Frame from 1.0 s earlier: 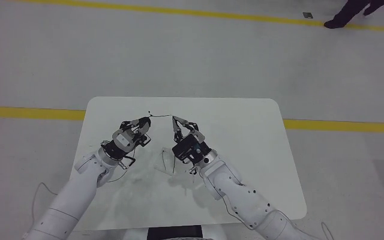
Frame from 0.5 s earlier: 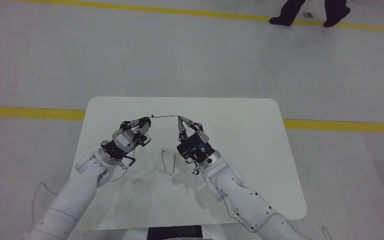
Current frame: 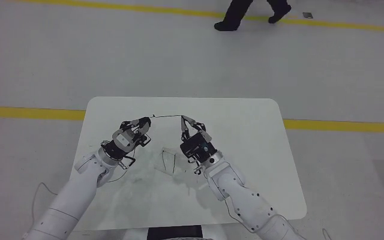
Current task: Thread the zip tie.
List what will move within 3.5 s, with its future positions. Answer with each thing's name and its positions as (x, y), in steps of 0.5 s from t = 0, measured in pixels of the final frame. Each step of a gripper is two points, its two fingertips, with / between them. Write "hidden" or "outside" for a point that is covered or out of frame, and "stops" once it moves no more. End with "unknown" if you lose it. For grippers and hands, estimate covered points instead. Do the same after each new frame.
black zip tie: (164, 116) (163, 122) (163, 122) (161, 123) (159, 124) (158, 125) stops
robot's left gripper: (149, 118)/(148, 118) (149, 118)/(148, 118) (149, 118)/(148, 118) (149, 118)/(148, 118) (146, 121)/(145, 121) (141, 121)/(141, 121) stops
robot's right gripper: (182, 115)/(182, 115) (184, 114)/(184, 114) (181, 118)/(188, 113) (179, 126)/(214, 106) (192, 120)/(224, 106) (213, 107)/(240, 105) stops

